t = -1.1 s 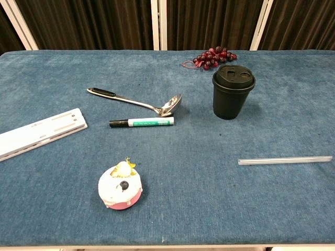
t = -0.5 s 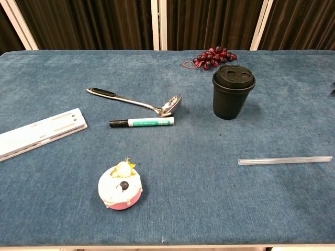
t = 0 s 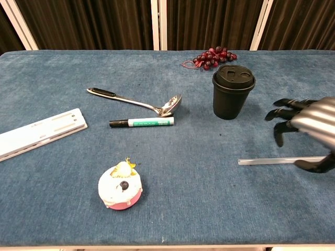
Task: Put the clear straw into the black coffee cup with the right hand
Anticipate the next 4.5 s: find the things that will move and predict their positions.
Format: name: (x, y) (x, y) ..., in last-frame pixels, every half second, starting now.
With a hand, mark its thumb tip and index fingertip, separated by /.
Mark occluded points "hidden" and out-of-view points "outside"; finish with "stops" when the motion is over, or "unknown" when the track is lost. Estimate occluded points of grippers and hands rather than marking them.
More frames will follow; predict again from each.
clear plastic straw: (285, 161) (285, 161) (286, 157) (290, 122) (263, 8) (241, 12) (240, 23) (241, 37) (245, 62) (247, 75)
right robot hand: (295, 163)/(280, 146) (279, 165)/(271, 155) (277, 164)/(273, 158) (276, 124)/(273, 115) (260, 10)/(262, 5) (238, 14)/(242, 10) (237, 24)/(242, 20) (239, 35)/(245, 33) (248, 48)/(254, 46) outside

